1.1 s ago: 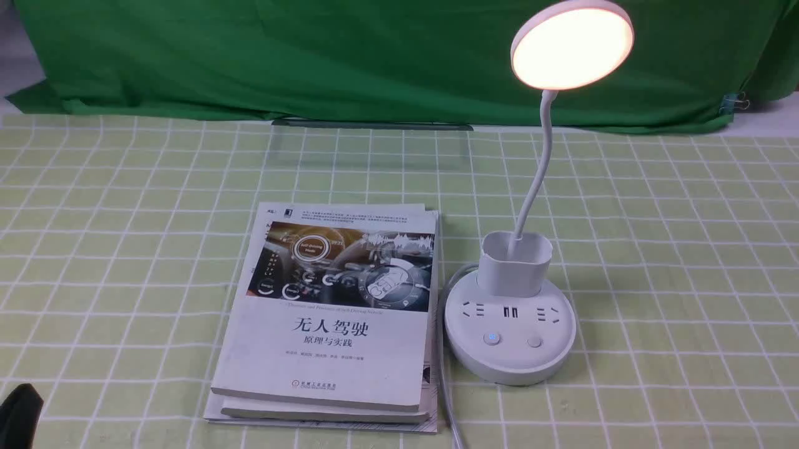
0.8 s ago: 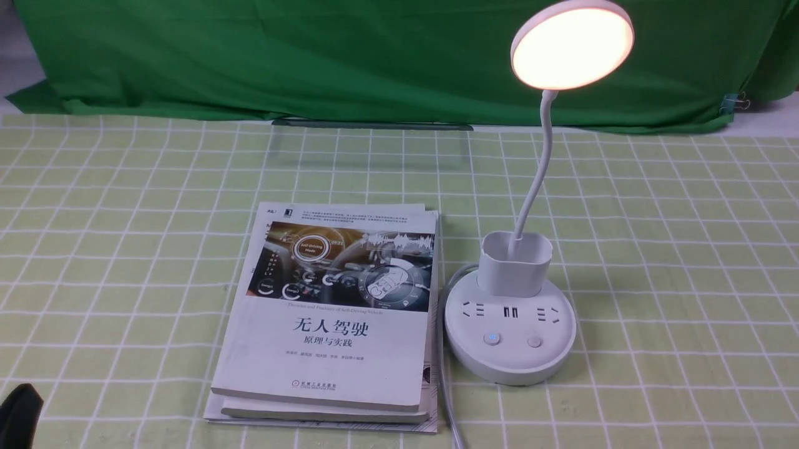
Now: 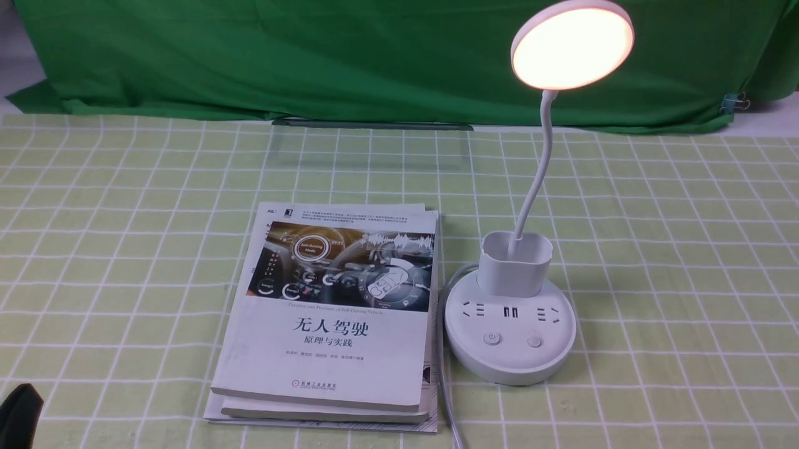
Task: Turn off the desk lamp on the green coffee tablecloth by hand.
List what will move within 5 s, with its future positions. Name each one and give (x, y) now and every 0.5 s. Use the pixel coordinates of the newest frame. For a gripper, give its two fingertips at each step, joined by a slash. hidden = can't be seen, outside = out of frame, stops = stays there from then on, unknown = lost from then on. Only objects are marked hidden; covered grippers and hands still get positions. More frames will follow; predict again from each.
robot's right gripper: outside outside outside (787, 327)/(793, 327) (589, 336)/(593, 334) (530, 316)/(533, 314) (523, 318)/(526, 316) (524, 321)/(528, 320) (522, 309)/(526, 307) (521, 316)/(525, 314) (524, 285)/(527, 284)

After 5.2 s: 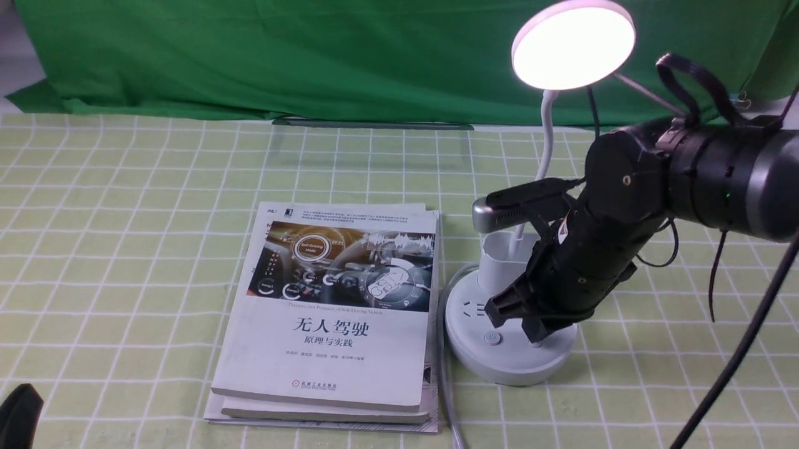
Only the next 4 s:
robot's right gripper: (518, 311)/(522, 309) (525, 312)/(529, 310) (621, 359)/(626, 356) (652, 285)/(657, 283) outside outside outside stops

